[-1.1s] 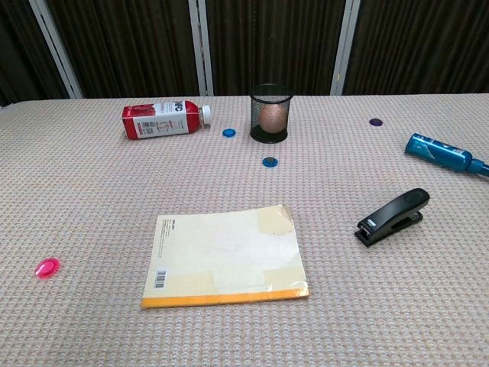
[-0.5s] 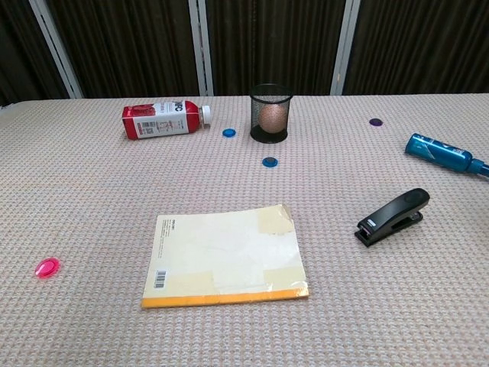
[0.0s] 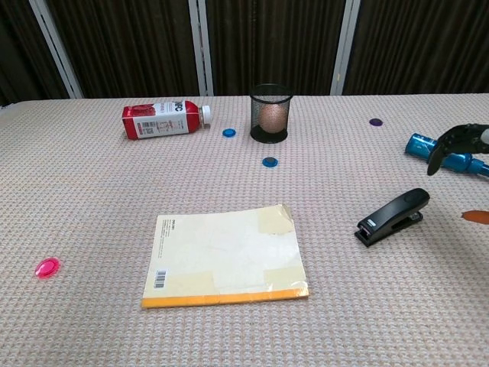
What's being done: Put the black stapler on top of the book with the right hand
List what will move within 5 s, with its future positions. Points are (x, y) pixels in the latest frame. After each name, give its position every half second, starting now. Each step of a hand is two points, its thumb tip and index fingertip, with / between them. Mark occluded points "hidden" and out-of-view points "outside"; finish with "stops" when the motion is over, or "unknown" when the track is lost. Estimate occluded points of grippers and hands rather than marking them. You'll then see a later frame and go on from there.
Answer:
black stapler: (393, 217) (393, 217) (409, 224) (409, 221) (364, 207) (311, 204) (278, 231) (261, 248) stops
right robot hand: (462, 216)/(430, 174) (424, 230)/(395, 193) (417, 235)/(409, 211) (414, 231)/(411, 209) (366, 218)/(367, 195) (314, 215)/(318, 192) (283, 242)/(289, 219) (267, 256)/(261, 227) (270, 250)/(250, 199) (278, 239)/(248, 158) (406, 169)/(374, 84)

